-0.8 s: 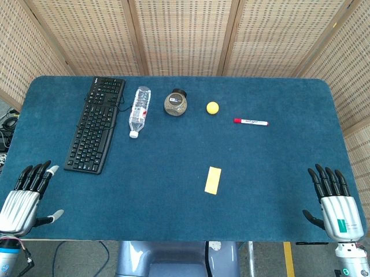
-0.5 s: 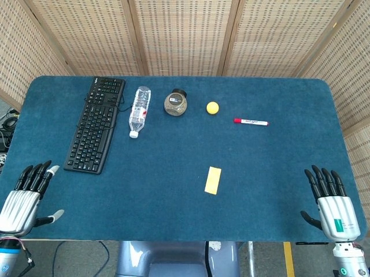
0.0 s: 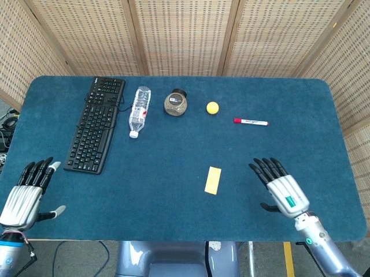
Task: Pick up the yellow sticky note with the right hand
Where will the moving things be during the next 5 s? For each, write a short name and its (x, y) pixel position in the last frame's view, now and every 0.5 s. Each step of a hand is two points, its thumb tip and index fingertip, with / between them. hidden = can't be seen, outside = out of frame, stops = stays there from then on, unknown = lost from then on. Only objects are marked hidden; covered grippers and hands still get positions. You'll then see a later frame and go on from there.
right robot hand: (261, 204)/(250, 165) (232, 198)/(215, 163) (212, 194)/(193, 164) (208, 195)/(191, 169) (210, 195)/(194, 169) (214, 188)/(199, 158) (215, 193)/(204, 170) (213, 195)/(203, 176) (212, 191)/(205, 175) (212, 190)/(208, 181) (212, 190)/(208, 184)

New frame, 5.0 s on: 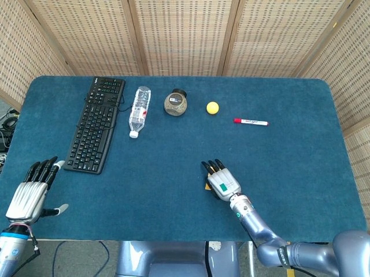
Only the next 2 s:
yellow sticky note: (212, 179) (216, 170) (217, 163) (202, 168) (183, 178)
right robot hand: (212, 190)/(208, 184) (218, 172)/(216, 167) (221, 160)/(220, 156) (209, 165)/(208, 162) (193, 176)/(191, 173)

